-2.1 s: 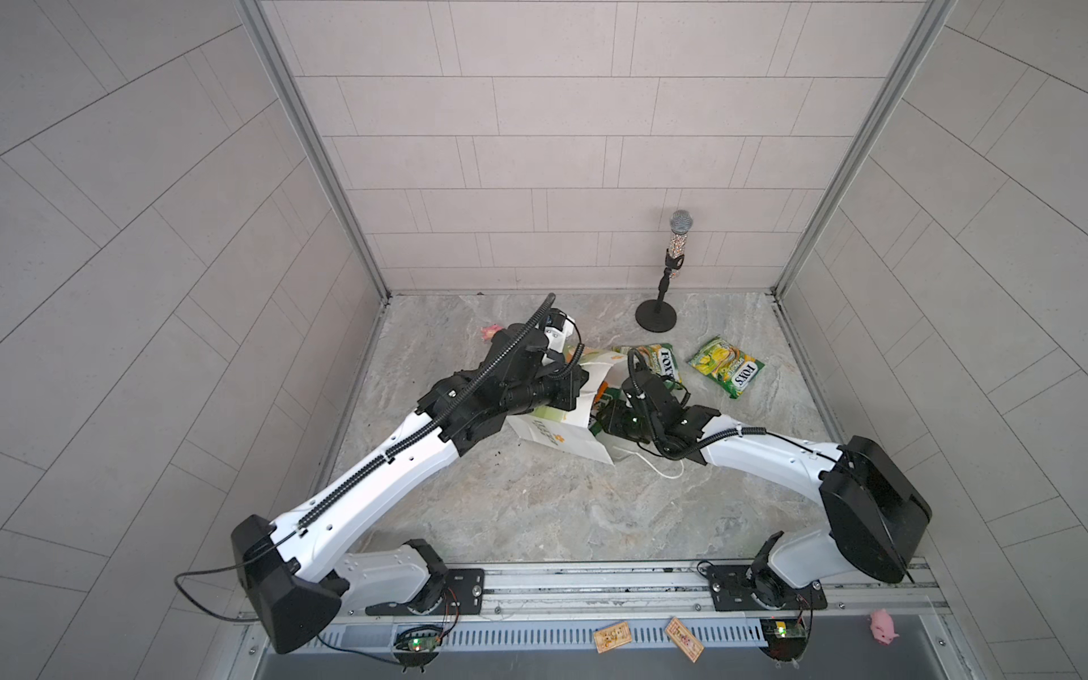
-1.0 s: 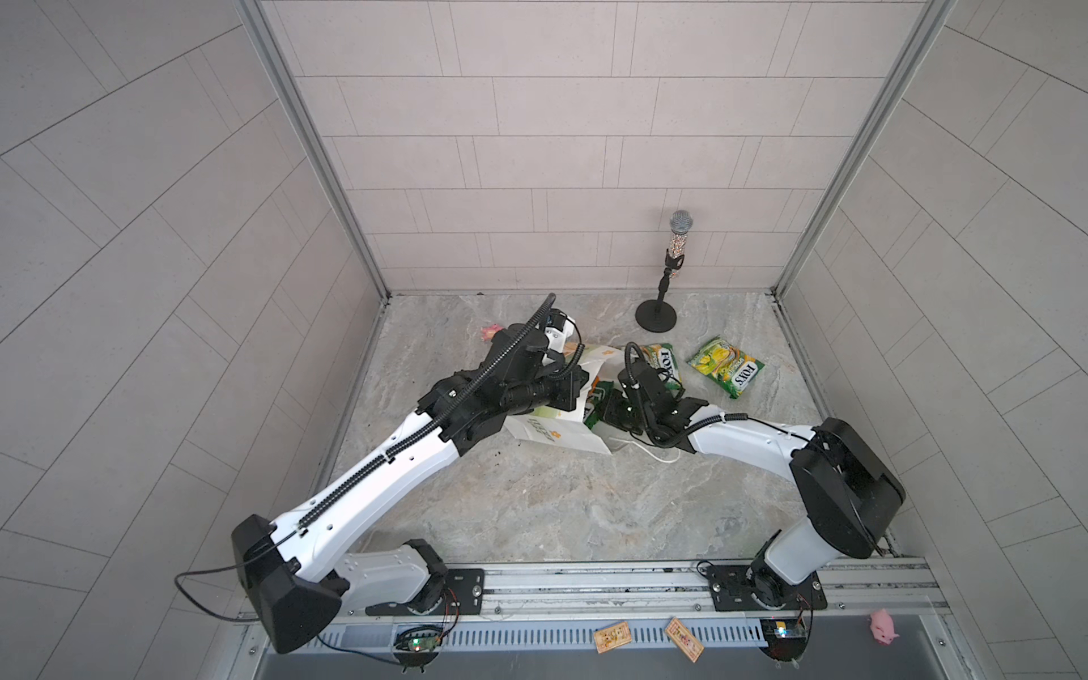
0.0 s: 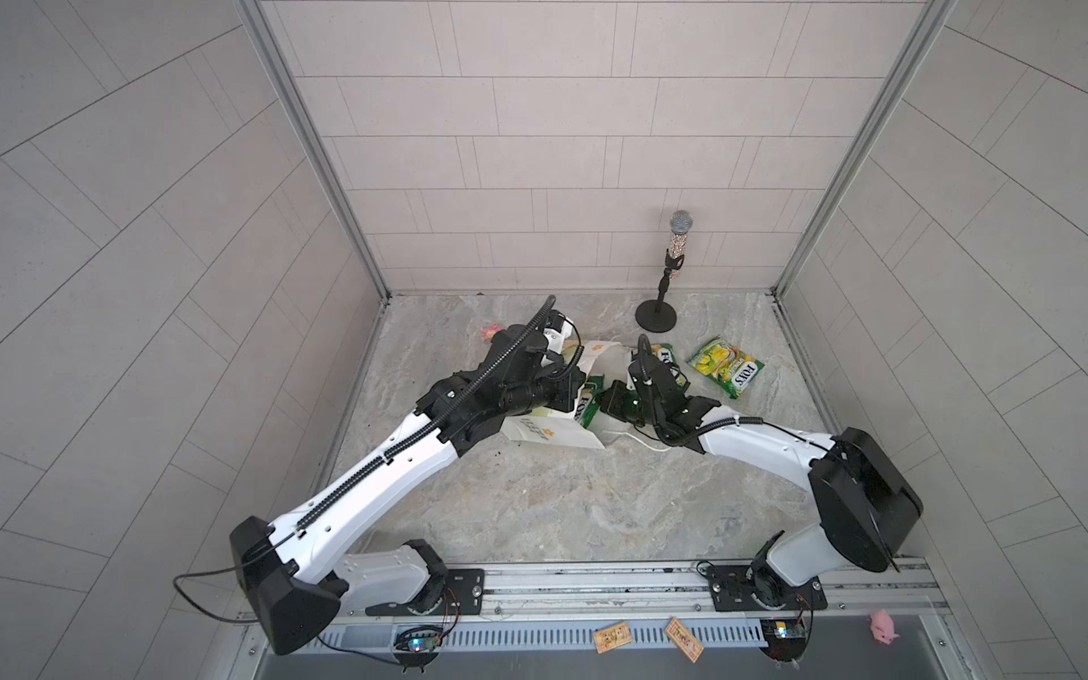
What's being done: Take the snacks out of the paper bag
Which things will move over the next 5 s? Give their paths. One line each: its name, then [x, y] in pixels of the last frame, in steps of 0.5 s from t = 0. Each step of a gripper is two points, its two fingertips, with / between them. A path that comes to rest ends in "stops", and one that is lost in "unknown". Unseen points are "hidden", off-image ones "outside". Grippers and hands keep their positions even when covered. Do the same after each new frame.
white paper bag: [552, 394] [557, 397] [563, 401] [559, 410] [554, 419] [555, 421] [559, 419] [561, 418] [560, 412] [557, 401] [558, 399]
green and yellow Fox's candy packet: [581, 401] [589, 405] [600, 408] [595, 423] [589, 438] [590, 443] [596, 436] [600, 429] [613, 413] [667, 386] [673, 393]
dark green Real crisps bag: hidden hidden hidden hidden [547, 422] [551, 421] [556, 418] [558, 415] [557, 408] [555, 397] [555, 396]
left gripper: [581, 382]/[578, 377] [580, 381]/[576, 376] [576, 379]/[573, 374] [573, 378]/[570, 373] [569, 376]/[566, 371] [573, 373]/[570, 368] [579, 370]/[575, 365] [578, 368]/[575, 362] [572, 361]/[569, 356] [562, 354]/[559, 349] [560, 364]/[557, 359]
right gripper: [595, 401]/[597, 396] [609, 392]/[611, 387] [622, 389]/[624, 384] [634, 388]/[636, 383] [646, 387]/[647, 381] [634, 417]/[637, 410] [615, 441]/[619, 430] [613, 431]/[617, 422] [627, 416]/[629, 411] [671, 394]/[673, 389] [675, 398]/[676, 393]

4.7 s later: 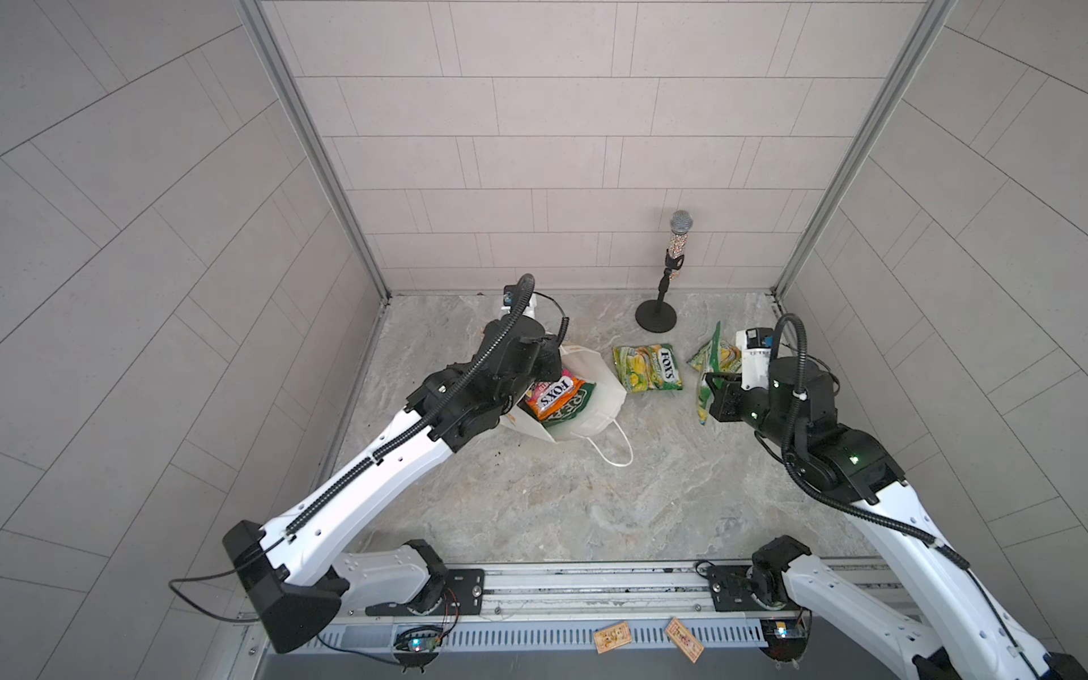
green and yellow Fox's candy packet: [709, 374] [641, 410] [632, 427] [649, 434] [658, 439] stops
left gripper: [558, 355]/[554, 350] [563, 372]/[559, 367] [564, 376]/[561, 371] [570, 377]/[566, 372] [578, 374]/[574, 369] [588, 366]/[584, 361] [592, 360]/[589, 355] stops
right gripper: [704, 381]/[705, 376] [649, 413]/[651, 408] [655, 428]/[656, 423] [673, 434]/[675, 419] [661, 434]/[663, 415] [614, 428]/[617, 412] [579, 414]/[584, 399] [578, 411]/[583, 395] [597, 416]/[602, 405] [571, 422]/[578, 405] [569, 416]/[575, 399]

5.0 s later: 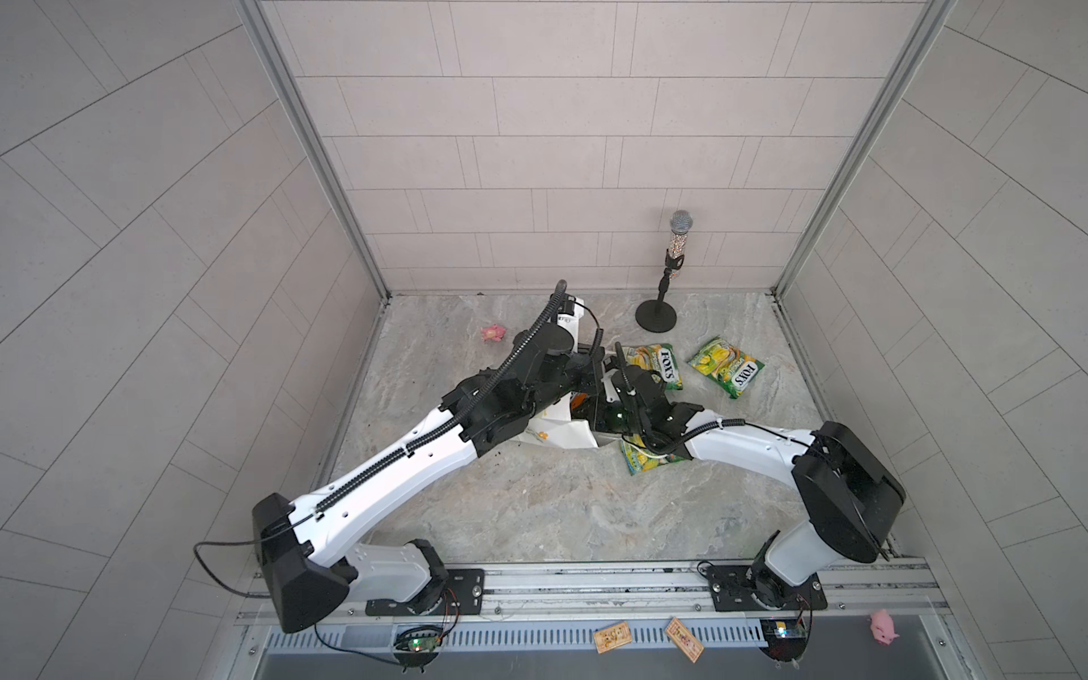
orange Fox's candy packet: [566, 396] [566, 398] hidden hidden hidden hidden [556, 396] [576, 387] [597, 376] [660, 352] [709, 359]
left gripper: [597, 365]/[593, 360] [597, 369]/[593, 364] [597, 369]/[593, 364] [597, 369]/[593, 364] [597, 369]/[593, 364] [597, 371]/[593, 365] [579, 372]/[575, 367] [576, 372]/[573, 367] stops
right gripper: [569, 416]/[575, 399] [569, 415]/[575, 398] [564, 410]/[569, 393] [558, 408]/[563, 391] [552, 404]/[556, 391] [549, 398]/[551, 393] [558, 392]/[560, 387] [578, 381]/[580, 376] [601, 369]/[602, 364] [661, 351]/[663, 346] [710, 356]/[712, 351]

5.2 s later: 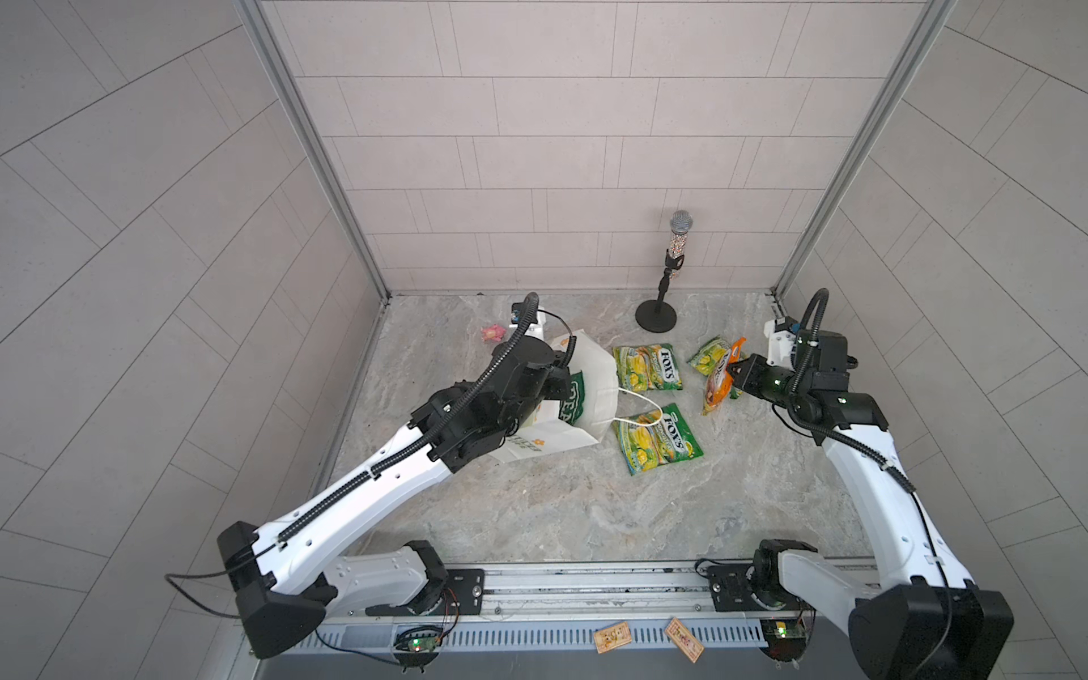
orange Fox's candy packet: [724, 376] [724, 391] [725, 411] [730, 421] hidden hidden hidden [733, 423] stops
right gripper: [726, 369]/[728, 364] [726, 386]/[728, 381] [739, 411]/[741, 404] [744, 410]/[747, 396] [695, 401]/[700, 385] [609, 403]/[614, 394] [587, 413]/[590, 400] [576, 421]/[578, 404] [568, 423]/[570, 406] [559, 418]/[561, 404] [555, 412]/[557, 402]

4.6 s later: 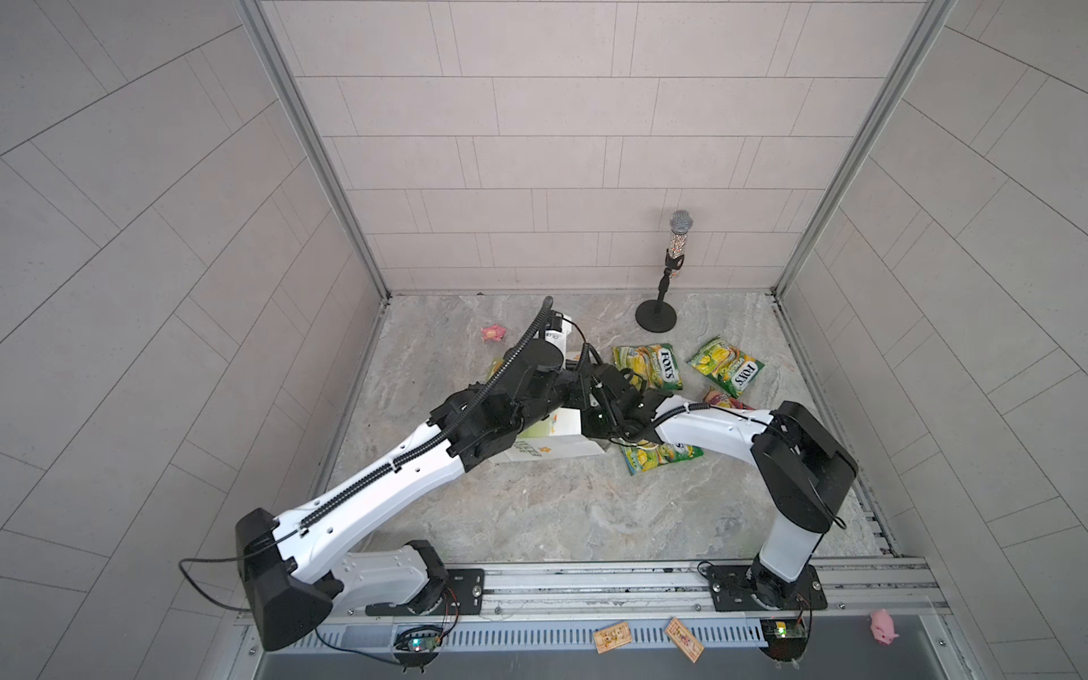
white paper bag: [546, 405] [544, 405] [546, 407] [566, 411] [582, 412] [583, 413] [559, 397] [524, 385] [490, 390] [461, 393] [445, 395]
dark green Real crisps bag: hidden hidden hidden hidden [596, 398] [591, 385] [565, 352] [547, 302] [593, 282] [603, 304] [571, 367]
left gripper: [588, 377]/[585, 372] [583, 379]/[580, 374] [580, 381]/[576, 376] [575, 380]/[571, 375] [568, 378]/[565, 373] [567, 376]/[564, 371] [525, 363]/[522, 358] [477, 355]/[474, 350] [440, 362]/[437, 356] [410, 368]/[407, 362] [398, 371]/[394, 365]
right gripper: [556, 416]/[558, 403] [555, 410]/[557, 401] [558, 403]/[560, 398] [580, 397]/[582, 392] [598, 388]/[599, 383] [592, 370]/[593, 365] [565, 325]/[567, 320] [543, 261]/[545, 256] [590, 248]/[592, 243] [605, 270]/[607, 265] [580, 333]/[582, 327]

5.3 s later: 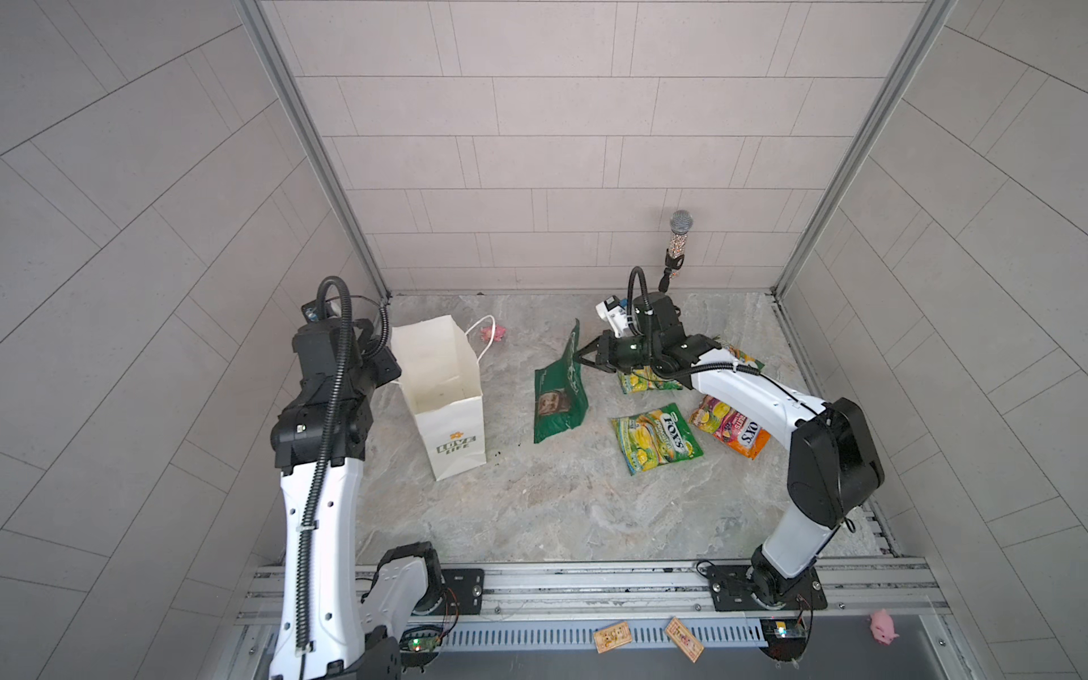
white paper bag: [440, 396] [445, 396] [452, 395] [441, 396] [433, 398] [431, 399] [433, 399] [438, 397] [455, 388] [480, 375] [483, 367]
dark green Real crisps bag: [561, 388] [578, 399] [582, 405] stops
left gripper: [398, 371]/[394, 365] [402, 373]/[399, 368] [404, 374]/[401, 369] [408, 374]/[398, 355] [391, 360]/[378, 333] [395, 362]/[378, 332] [406, 375]/[389, 345] [408, 380]/[392, 356] [422, 367]/[408, 346] [444, 346]/[434, 336] [451, 337]/[442, 328]
right gripper: [573, 357]/[575, 352] [603, 377]/[605, 372] [608, 399]/[609, 394] [613, 392]/[615, 374] [640, 387]/[639, 365] [651, 386]/[649, 362] stops

